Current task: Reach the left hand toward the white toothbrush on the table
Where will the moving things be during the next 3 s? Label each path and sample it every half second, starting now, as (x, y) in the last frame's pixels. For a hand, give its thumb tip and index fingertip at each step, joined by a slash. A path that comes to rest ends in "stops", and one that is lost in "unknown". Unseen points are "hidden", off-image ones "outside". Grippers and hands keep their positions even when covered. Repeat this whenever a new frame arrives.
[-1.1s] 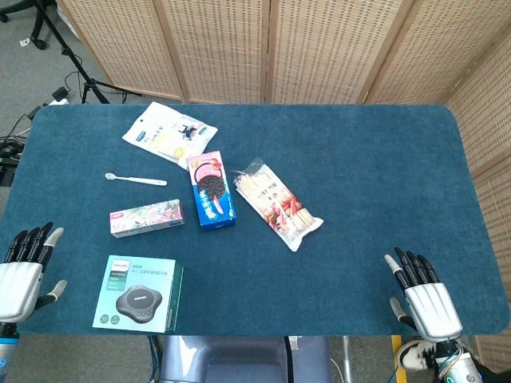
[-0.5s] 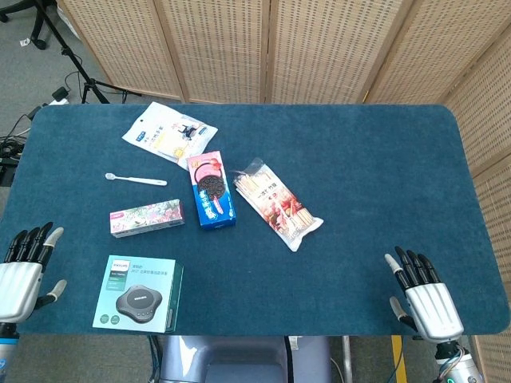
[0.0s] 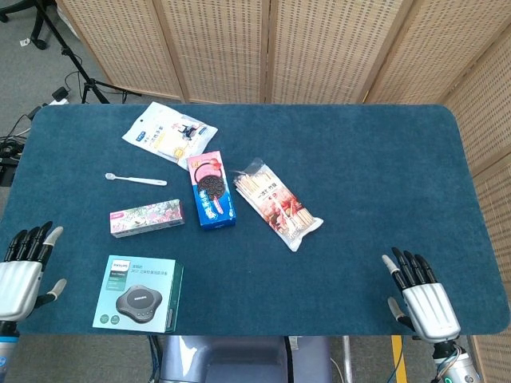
left hand: (65, 280)/(61, 227) (64, 255)/(62, 208) (64, 216)/(75, 183) (69, 191)/(88, 169) (77, 184)/(96, 167) (86, 187)/(104, 174) (90, 188)/(107, 176)

